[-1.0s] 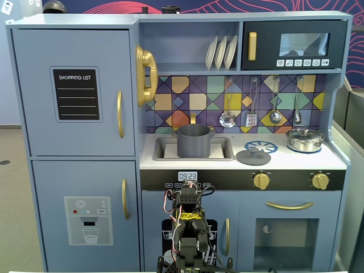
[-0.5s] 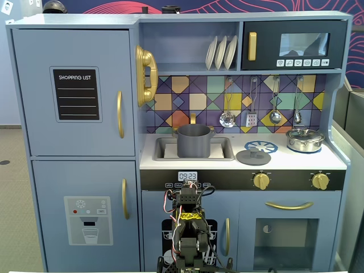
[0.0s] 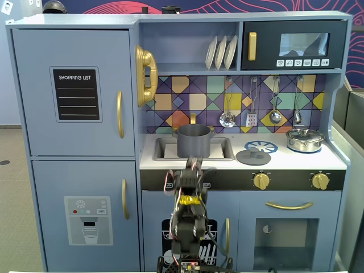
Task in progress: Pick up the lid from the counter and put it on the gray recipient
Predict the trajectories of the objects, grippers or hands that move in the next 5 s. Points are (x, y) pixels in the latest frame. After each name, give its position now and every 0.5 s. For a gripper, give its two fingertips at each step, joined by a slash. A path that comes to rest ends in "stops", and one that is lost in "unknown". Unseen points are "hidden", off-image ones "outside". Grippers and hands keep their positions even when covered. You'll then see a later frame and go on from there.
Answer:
gray round lid: (254, 157) (254, 157) (254, 157) (255, 157) (257, 157) (260, 155) (236, 122) (201, 114) (196, 124) (197, 127) (195, 128)
black robot gripper: (191, 180)/(196, 180) (222, 160)/(233, 158) (241, 158)/(255, 155) (249, 155)/(261, 154) (253, 153)/(261, 152) (257, 150)/(263, 150) (233, 118)/(239, 118) (197, 110)/(204, 110) (193, 118)/(200, 118) (193, 121)/(200, 121) (191, 122)/(198, 122)

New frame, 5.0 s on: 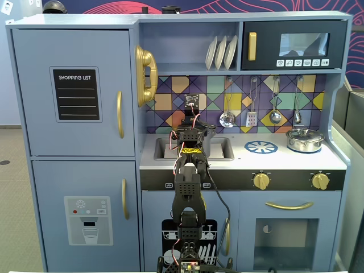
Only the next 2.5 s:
black robot gripper: (191, 122)/(198, 122) (189, 122)/(203, 122) (186, 132)/(198, 132) (188, 182)/(196, 182) (190, 198)/(195, 198) (191, 198)/(196, 198)

